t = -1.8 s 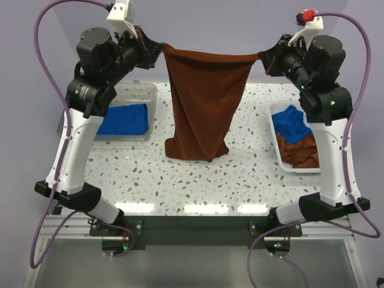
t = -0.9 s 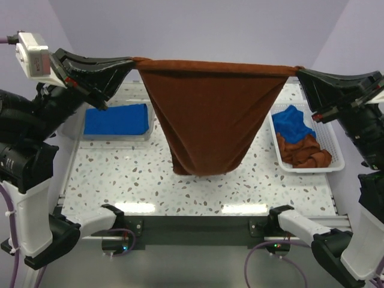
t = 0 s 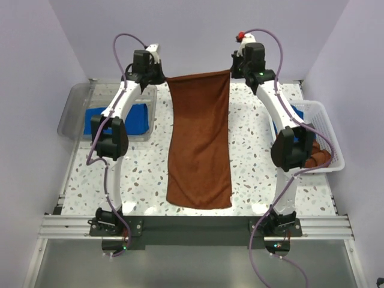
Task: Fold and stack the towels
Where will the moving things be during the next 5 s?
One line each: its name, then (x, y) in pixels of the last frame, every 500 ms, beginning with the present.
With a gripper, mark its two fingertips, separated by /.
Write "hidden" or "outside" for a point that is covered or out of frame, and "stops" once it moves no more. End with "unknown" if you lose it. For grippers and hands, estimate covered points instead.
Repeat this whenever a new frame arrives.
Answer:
brown towel: (200, 143) (202, 137) (202, 139) (203, 146) (203, 152) (203, 156) (203, 156) (205, 161) (205, 163) stops
robot's left gripper: (165, 78)/(165, 78) (164, 73)/(164, 73) (163, 101)/(163, 101) (164, 129)/(164, 129) (165, 170)/(165, 170) (166, 177)/(166, 177) (166, 153)/(166, 153) (168, 188)/(168, 188) (169, 191)/(169, 191) (160, 189)/(170, 187) (172, 154)/(181, 154)
robot's right gripper: (233, 69)/(233, 69) (234, 71)/(234, 71) (238, 105)/(238, 105) (241, 133)/(241, 133) (241, 168)/(241, 168) (239, 178)/(239, 178) (245, 159)/(245, 159) (244, 187)/(244, 187) (242, 194)/(242, 194) (242, 188)/(251, 191) (235, 157)/(240, 157)

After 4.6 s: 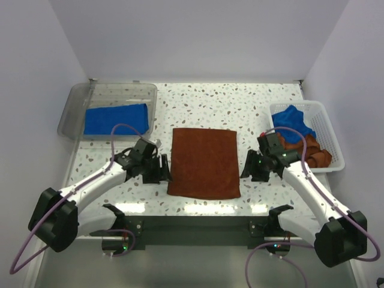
robot's left gripper: (159, 182)/(172, 180) (177, 152)/(183, 152) (176, 163)/(182, 163) (173, 140)/(182, 140) (170, 140)/(177, 139) (166, 134)/(176, 135) (165, 118)/(174, 123) (166, 118)/(175, 125) (168, 126)/(176, 132) (172, 132)/(177, 137) (171, 134)/(175, 138)
robot's right gripper: (241, 177)/(251, 179) (230, 151)/(235, 152) (229, 162)/(233, 162) (227, 135)/(230, 135) (225, 136)/(227, 136) (231, 134)/(235, 134) (227, 132)/(233, 127) (226, 136)/(230, 132) (229, 135)/(229, 135) stops

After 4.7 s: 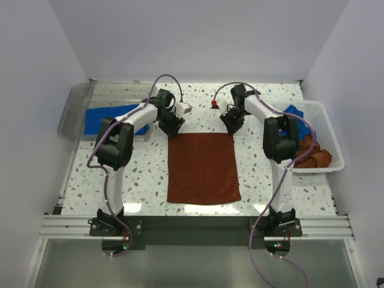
brown towel: (203, 169) (203, 169) (203, 162) (205, 133) (206, 129) (206, 139) (206, 142) (206, 144) (207, 150) (207, 153) (208, 156)
robot's left gripper: (171, 133)/(176, 138) (171, 135)/(174, 138) (172, 135)/(172, 135) (168, 103)/(168, 103) (161, 105)/(161, 105) (170, 107)/(170, 107) (172, 111)/(172, 111) (168, 117)/(168, 117) (168, 140)/(168, 140) (170, 146)/(170, 146) (171, 167)/(171, 167)
robot's right gripper: (231, 135)/(231, 135) (232, 135)/(232, 135) (234, 133)/(234, 133) (246, 99)/(246, 99) (261, 109)/(261, 109) (248, 108)/(248, 108) (238, 112)/(238, 112) (241, 114)/(241, 114) (243, 135)/(243, 135) (245, 143)/(245, 143) (245, 154)/(245, 154)

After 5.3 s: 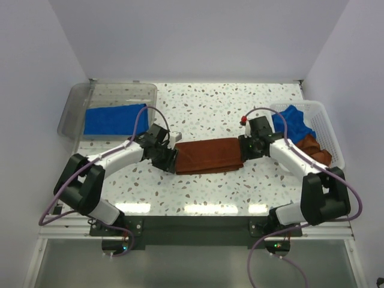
brown towel: (209, 156) (209, 157) (209, 157) (209, 158) (210, 157) (211, 156) (212, 155) (212, 156) (215, 156) stops
robot's left gripper: (168, 169)/(175, 172) (172, 157)/(180, 159) (178, 173)/(182, 173) (174, 167)/(180, 167) (179, 152)/(182, 152) (174, 153)/(179, 152) (143, 130)/(160, 128) (123, 143)/(144, 141) (127, 147)/(147, 147) (125, 147)/(146, 146) (129, 149)/(149, 148)
robot's right gripper: (241, 158)/(247, 157) (234, 151)/(240, 150) (232, 165)/(238, 167) (233, 158)/(240, 160) (231, 145)/(235, 146) (235, 141)/(241, 143) (200, 148)/(214, 143) (186, 173)/(194, 167) (198, 177)/(207, 168) (182, 171)/(192, 163) (184, 170)/(189, 167)

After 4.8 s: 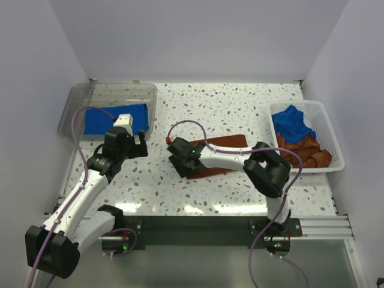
brown towel: (217, 157) (214, 158) (207, 159) (207, 160) (205, 158) (192, 144) (162, 118) (142, 113) (130, 114) (122, 119) (118, 120)
robot's left gripper: (125, 147)/(146, 146) (137, 152)/(156, 149) (156, 158)/(171, 151) (171, 162)/(184, 154) (179, 161)/(179, 161) (176, 131)/(177, 131) (143, 100)/(143, 100) (113, 102)/(113, 102) (103, 109)/(103, 109) (92, 112)/(94, 112) (73, 113)/(92, 111)
robot's right gripper: (183, 173)/(192, 166) (186, 169)/(186, 169) (181, 166)/(181, 166) (180, 169)/(180, 169) (179, 169)/(179, 169) (178, 167)/(194, 158) (197, 175)/(215, 164) (201, 177)/(218, 166) (201, 175)/(217, 164) (202, 175)/(218, 163) (212, 163)/(230, 154)

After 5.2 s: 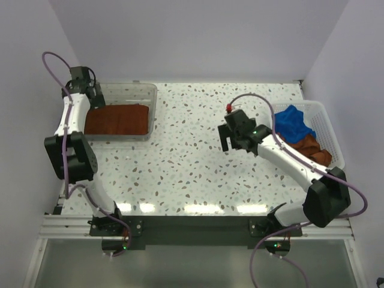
brown towel with white tag: (303, 152) (303, 152) (297, 154) (302, 145) (260, 118) (231, 149) (227, 175) (224, 178) (209, 184) (191, 193) (191, 193)
robot's left gripper: (78, 111)/(99, 107) (112, 133)/(132, 130) (118, 135)/(139, 134) (125, 136)/(144, 136) (127, 136)/(146, 136) (128, 136)/(146, 136) (137, 138)/(155, 140) (137, 138)/(155, 140) (137, 137)/(155, 140) (168, 145)/(185, 152) (215, 154)/(229, 164)
robot's right gripper: (227, 145)/(248, 140) (287, 123)/(306, 132) (278, 146)/(287, 152) (294, 121)/(294, 121) (241, 55)/(241, 55) (188, 164)/(189, 163) (211, 156)/(221, 152) (217, 176)/(227, 173) (181, 194)/(189, 186) (231, 138)/(240, 137) (238, 150)/(243, 151)

